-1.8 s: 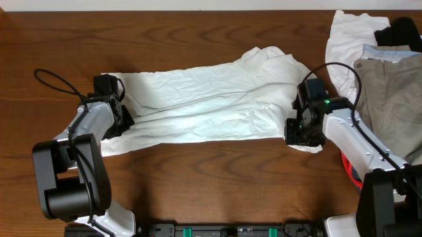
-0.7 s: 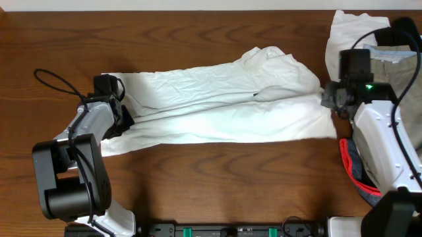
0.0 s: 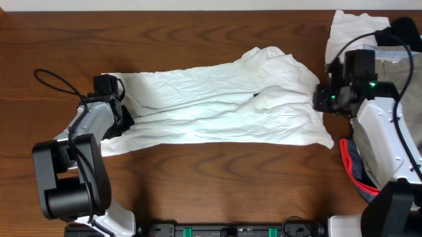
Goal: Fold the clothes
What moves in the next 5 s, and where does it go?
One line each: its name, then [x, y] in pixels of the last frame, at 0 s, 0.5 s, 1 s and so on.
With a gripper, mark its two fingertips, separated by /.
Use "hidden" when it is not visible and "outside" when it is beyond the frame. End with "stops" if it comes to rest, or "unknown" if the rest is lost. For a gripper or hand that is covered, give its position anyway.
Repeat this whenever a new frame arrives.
white t-shirt: [224, 105] [224, 105] [224, 105] [224, 105] [224, 105] [220, 106] [214, 108] [210, 109] [210, 109] [212, 110] [221, 113]
robot's left gripper: [114, 129]/[120, 126] [112, 130]/[121, 125] [106, 127]/[125, 117] [120, 138]/[139, 128] [129, 150]/[147, 141] [126, 152]/[145, 143] [114, 160]/[130, 147] [114, 159]/[131, 147] [111, 165]/[129, 151] [98, 153]/[119, 136] [97, 145]/[118, 129]
robot's right gripper: [313, 101]/[318, 102] [297, 112]/[300, 113] [300, 110]/[304, 110] [303, 114]/[307, 115] [304, 115]/[307, 116] [304, 116]/[307, 116] [304, 116]/[307, 116] [300, 81]/[304, 81] [280, 83]/[284, 83] [281, 93]/[284, 93] [304, 110]/[304, 110]

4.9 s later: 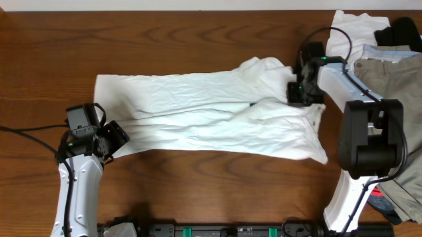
white t-shirt: [218, 112] [229, 117] stops
robot's left gripper: [97, 150]/[118, 133] [103, 128]/[130, 112] [95, 85]/[125, 73] [104, 67]/[131, 59] [108, 67]/[135, 60] [132, 66]/[133, 66] [122, 57]/[123, 57] [113, 62]/[130, 58] [117, 72]/[134, 68] [123, 72]/[130, 71] [119, 74]/[133, 71]
robot's right gripper: [297, 105]/[297, 105] [311, 115]/[311, 115] [320, 82]/[333, 84] [319, 87]/[331, 90] [319, 88]/[331, 90] [319, 88]/[330, 90] [318, 84]/[330, 86] [314, 84]/[325, 86] stops

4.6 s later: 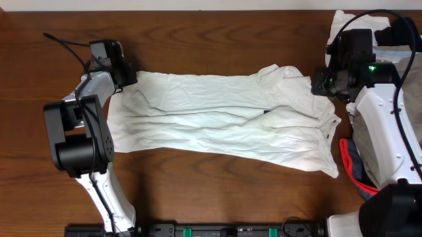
white t-shirt: [229, 117] [229, 117] [229, 117] [229, 117] [229, 117] [229, 117] [229, 117] [229, 117] [229, 117] [229, 117] [234, 108]
robot's left gripper: [124, 73]/[129, 71] [119, 75]/[133, 72] [117, 79]/[135, 75] [132, 74]/[141, 73] [136, 75]/[137, 75] [120, 71]/[120, 71] [121, 79]/[122, 79] [115, 69]/[115, 69] [115, 70]/[115, 70] [115, 70]/[116, 70] [110, 64]/[110, 64]
robot's right gripper: [314, 84]/[325, 86] [314, 84]/[325, 86] [314, 84]/[325, 86] [314, 84]/[325, 86] [314, 83]/[325, 84] [312, 62]/[321, 63] [298, 61]/[306, 62] [287, 67]/[294, 68] [285, 67]/[293, 68] [288, 71]/[288, 71] [301, 49]/[301, 49]

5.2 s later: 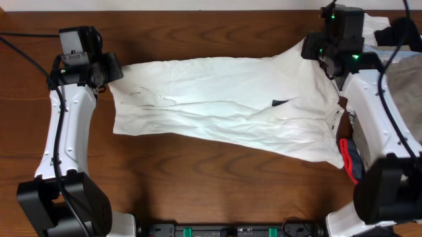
white t-shirt: [237, 103] [239, 118] [242, 122] [242, 123] [240, 122] [239, 121] [241, 122] [233, 118] [238, 121] stops
robot's left gripper: [106, 65]/[107, 65] [110, 80]/[110, 80] [116, 93]/[117, 93] [121, 104]/[121, 104] [120, 97]/[120, 96] [116, 76]/[116, 76] [124, 92]/[125, 92] [118, 58]/[118, 58] [121, 90]/[122, 90] [108, 101]/[125, 95] [111, 96]/[129, 90]
robot's right gripper: [312, 40]/[312, 40] [316, 86]/[316, 86] [320, 105]/[320, 105] [321, 114]/[323, 114] [313, 124]/[313, 124] [301, 116]/[303, 116] [297, 130]/[298, 130] stops

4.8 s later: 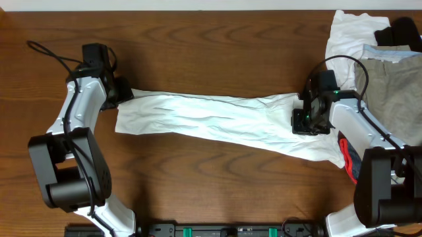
robot's left gripper: [108, 98]/[126, 92] [118, 95]/[136, 89] [131, 78]/[139, 75] [155, 81]/[163, 81] [152, 119]/[158, 119] [142, 110]/[149, 109] [110, 111]/[134, 103] [121, 112]/[143, 106] [120, 112]/[142, 106] [117, 110]/[138, 103] [107, 108]/[132, 101]

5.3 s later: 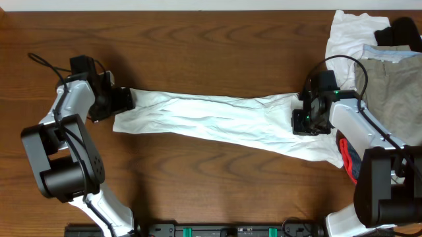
white t-shirt: [239, 122] [239, 122] [206, 120] [213, 121] [219, 122] stops
robot's left gripper: [109, 111]/[133, 103] [131, 111]/[132, 110] [84, 108]/[84, 107] [102, 95]/[103, 95] [139, 94]/[140, 94] [164, 100]/[165, 100] [185, 105]/[197, 109] [176, 102]/[195, 107] [149, 100]/[169, 99] [152, 107]/[171, 106] [152, 107]/[171, 106]
robot's right gripper: [298, 130]/[299, 130] [298, 130]/[299, 130] [298, 131]/[299, 131] [298, 131]/[298, 131] [298, 131]/[298, 131] [298, 131]/[298, 131] [298, 131]/[298, 131] [297, 129]/[297, 129] [271, 103]/[274, 103] [263, 105]/[270, 104] [263, 112]/[263, 112]

